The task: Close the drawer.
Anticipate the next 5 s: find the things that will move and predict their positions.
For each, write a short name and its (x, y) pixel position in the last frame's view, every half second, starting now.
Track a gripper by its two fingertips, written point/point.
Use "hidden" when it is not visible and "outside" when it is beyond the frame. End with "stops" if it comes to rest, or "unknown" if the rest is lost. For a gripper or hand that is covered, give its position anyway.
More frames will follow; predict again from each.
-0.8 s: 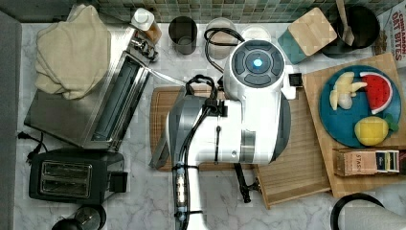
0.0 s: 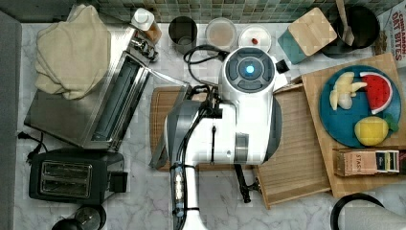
wooden drawer with black handle: (281, 145) (281, 145) (281, 145) (281, 145) (281, 145) (281, 145) (281, 145) (286, 144) (303, 139) (318, 135) (326, 132)
gripper: (238, 105)/(232, 103) (231, 116)/(226, 115) (225, 144)/(220, 144) (223, 151)/(218, 152) (222, 161)/(217, 162) (221, 157)/(216, 159) (223, 162)/(218, 164) (236, 163)/(231, 164) (248, 159)/(243, 160) (275, 152)/(270, 153) (295, 147)/(290, 149)

